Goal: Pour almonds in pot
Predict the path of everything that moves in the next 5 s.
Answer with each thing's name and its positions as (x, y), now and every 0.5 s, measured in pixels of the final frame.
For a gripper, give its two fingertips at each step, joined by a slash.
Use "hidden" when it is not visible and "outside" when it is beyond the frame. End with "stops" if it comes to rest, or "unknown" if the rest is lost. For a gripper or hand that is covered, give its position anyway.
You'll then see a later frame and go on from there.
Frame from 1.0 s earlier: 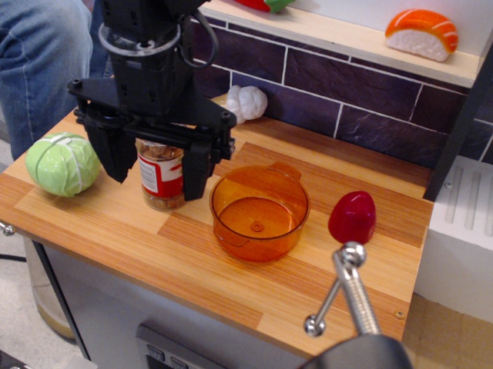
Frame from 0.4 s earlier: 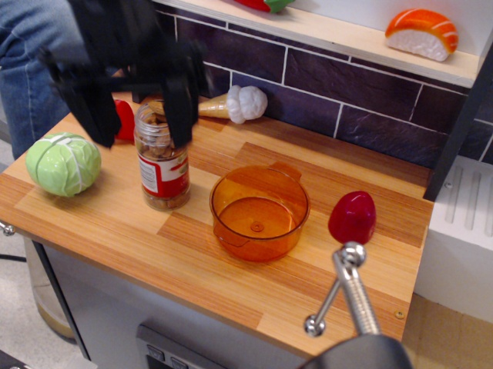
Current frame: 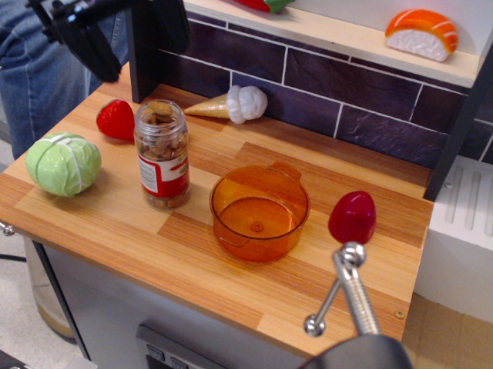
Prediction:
clear almond jar with red label: (163, 158) (163, 158) (163, 158) (163, 159) (163, 167) (166, 174) (180, 155) (194, 135) (223, 101) (227, 112) (238, 118)
black two-finger gripper: (111, 81)/(180, 52) (92, 96)/(153, 69) (72, 111)/(127, 85) (97, 142)/(149, 114) (117, 174)/(171, 140) (130, 185)/(188, 158) (148, 170)/(202, 143) (165, 155)/(217, 128) (194, 121)/(243, 98) (199, 125)/(253, 107) (213, 126)/(265, 111)

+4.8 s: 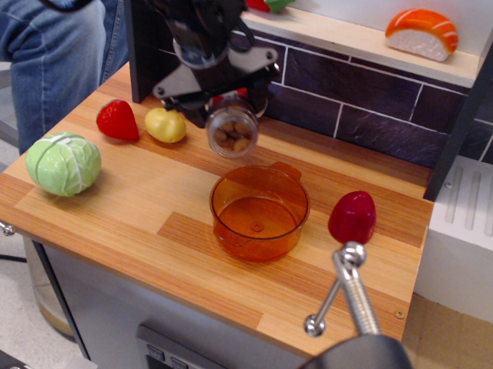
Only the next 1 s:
clear almond jar with red label: (230, 119) (251, 117) (271, 115)
black two-finger gripper: (203, 127)/(258, 112) (229, 126)/(277, 110) (256, 125)/(295, 107)

